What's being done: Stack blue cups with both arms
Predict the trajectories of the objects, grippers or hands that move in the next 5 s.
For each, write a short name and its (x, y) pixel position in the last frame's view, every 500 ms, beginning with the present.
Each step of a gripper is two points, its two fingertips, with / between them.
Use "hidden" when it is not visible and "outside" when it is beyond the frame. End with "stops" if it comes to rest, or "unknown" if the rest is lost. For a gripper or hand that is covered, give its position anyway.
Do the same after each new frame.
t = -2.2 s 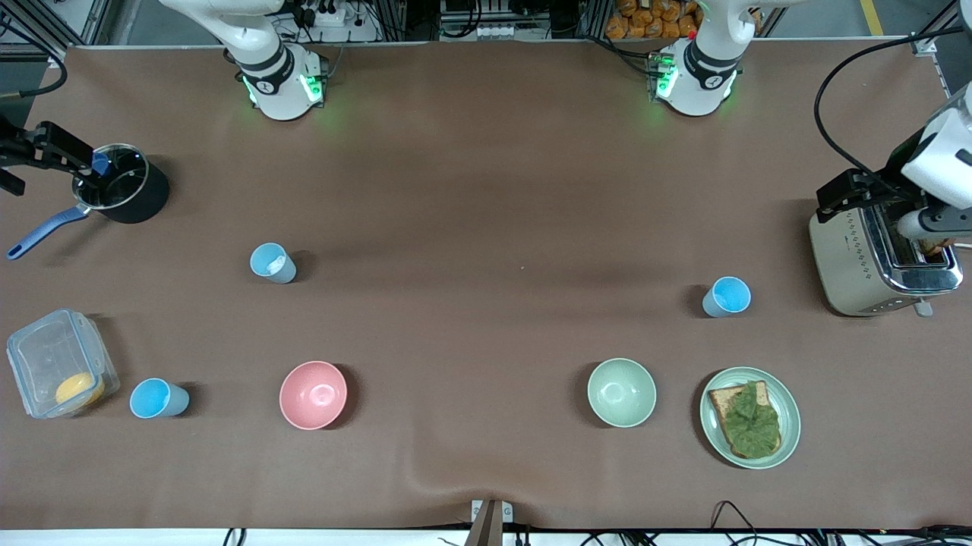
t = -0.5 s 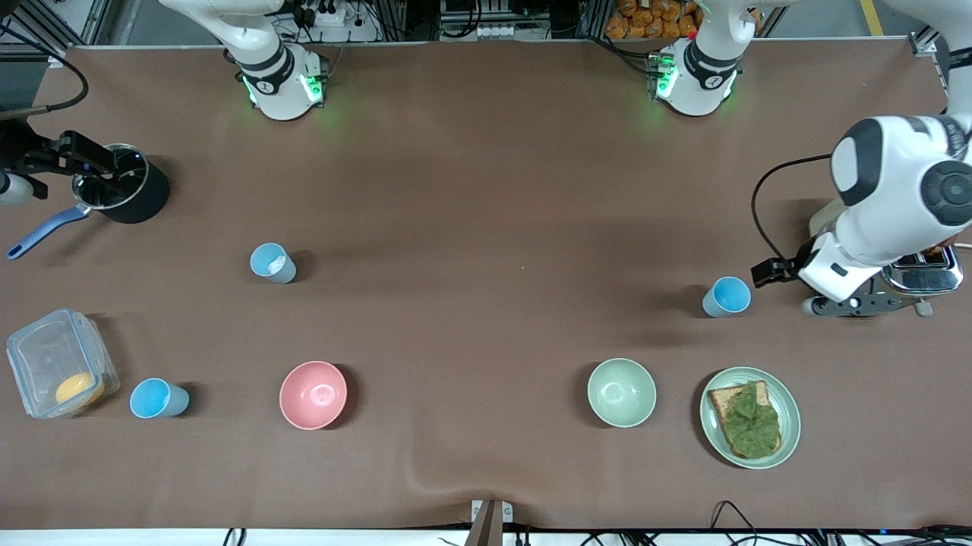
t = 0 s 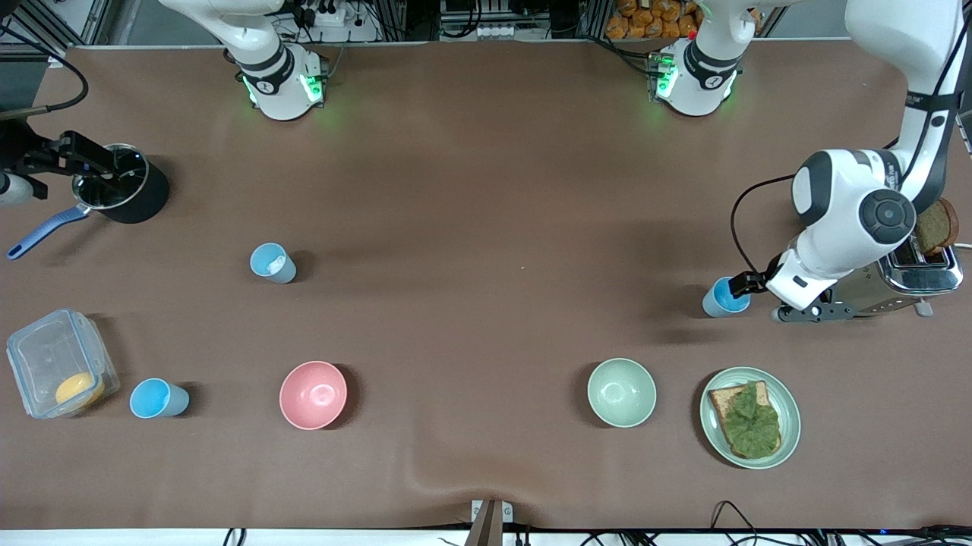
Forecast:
pale blue cup: (273, 264) (273, 264) (273, 264) (273, 264) (273, 264) (273, 264) (273, 264) (273, 264) (274, 264) (277, 265) (318, 263)
robot's left gripper: (736, 296)/(780, 293) (733, 303)/(775, 300) (728, 301)/(769, 297) (732, 301)/(758, 299) (742, 302)/(744, 302) (742, 302)/(744, 302) (745, 309)/(747, 309) stops
robot's right gripper: (49, 192)/(115, 184) (56, 194)/(120, 185) (72, 198)/(133, 188) (94, 210)/(152, 199) (150, 231)/(198, 222) (186, 242)/(230, 233) (202, 250)/(245, 241) (221, 267)/(261, 259) (230, 271)/(268, 263) (249, 269)/(264, 266) (273, 270)/(274, 269)

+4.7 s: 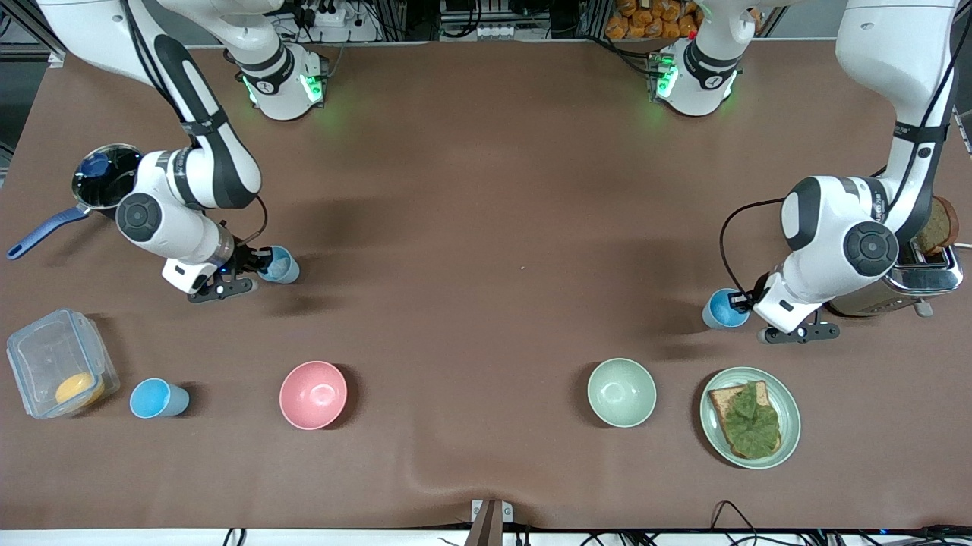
pale blue cup: (278, 265) (344, 261) (409, 258) (475, 254) (497, 255) stops
bright blue cup: (724, 309) (725, 309) (725, 309) (726, 309) (714, 305) (667, 278) (577, 248) (511, 244) (491, 248) stops
robot's left gripper: (741, 310)/(743, 310) (741, 310)/(743, 310) (743, 310)/(745, 310) (743, 310)/(745, 309) (731, 307)/(733, 307) (693, 280)/(695, 280) (601, 249)/(603, 248) (515, 240)/(517, 240) (505, 243)/(507, 242) stops
robot's right gripper: (260, 270)/(263, 269) (282, 273)/(283, 273) (364, 263)/(366, 263) (457, 254)/(459, 254) (473, 258)/(484, 259) (439, 259)/(479, 264) (348, 275)/(396, 282) (185, 236)/(240, 230) (117, 206)/(171, 196) (84, 164)/(142, 153) (71, 153)/(132, 143)

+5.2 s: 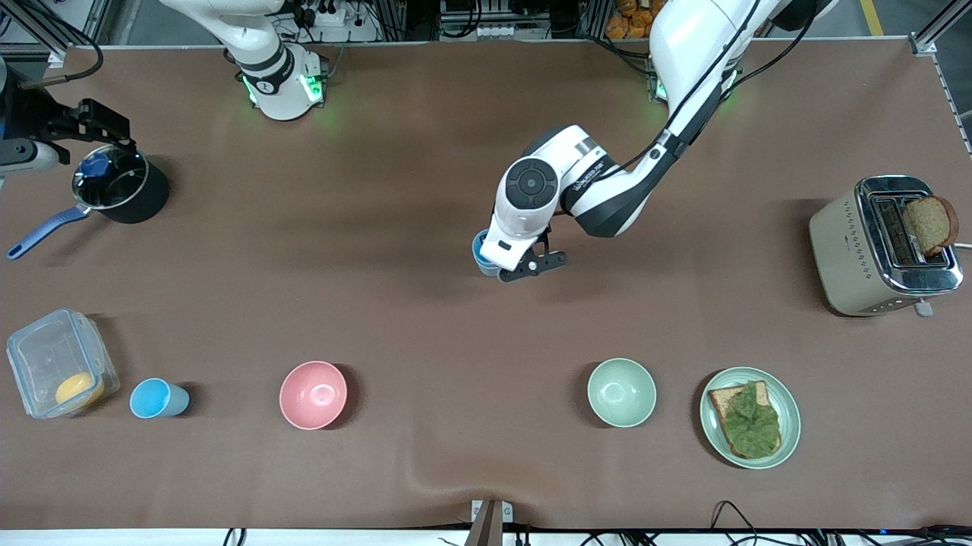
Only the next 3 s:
robot's left gripper: (506, 246)/(516, 244) (514, 273)/(555, 259) (606, 284)/(650, 259) (736, 271)/(791, 249) (817, 226)/(883, 222) (817, 212)/(884, 210) (793, 202)/(855, 203)

